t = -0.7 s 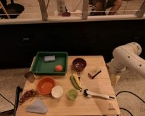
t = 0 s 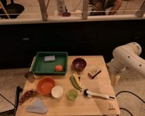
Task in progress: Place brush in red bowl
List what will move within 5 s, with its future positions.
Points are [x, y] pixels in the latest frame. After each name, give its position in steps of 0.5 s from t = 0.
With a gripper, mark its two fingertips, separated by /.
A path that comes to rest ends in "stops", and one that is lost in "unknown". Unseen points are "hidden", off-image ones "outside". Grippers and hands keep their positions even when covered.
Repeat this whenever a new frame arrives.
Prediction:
robot's right gripper: [113, 85]/[109, 67] [113, 85]/[109, 67] [112, 86]/[109, 69] [110, 90]/[107, 73] [109, 95]/[106, 78] [108, 98]/[106, 81] [107, 101]/[104, 84] [106, 104]/[103, 87] [105, 106]/[102, 89] [104, 107]/[101, 90] [104, 108]/[100, 92]

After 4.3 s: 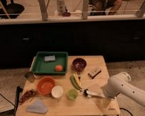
robot's right gripper: [104, 107]/[101, 90] [104, 108]/[100, 91] [104, 109]/[100, 92] [104, 110]/[100, 93] [105, 111]/[101, 94] [105, 111]/[101, 95] [105, 112]/[101, 95] [105, 112]/[101, 96] [105, 113]/[101, 96] stops

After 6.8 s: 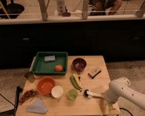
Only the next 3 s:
robot's right gripper: [107, 114]/[103, 97] [106, 114]/[102, 97] [104, 112]/[100, 96] [100, 106]/[98, 98] [99, 102]/[99, 101] [97, 99]/[97, 98] [97, 98]/[97, 97]

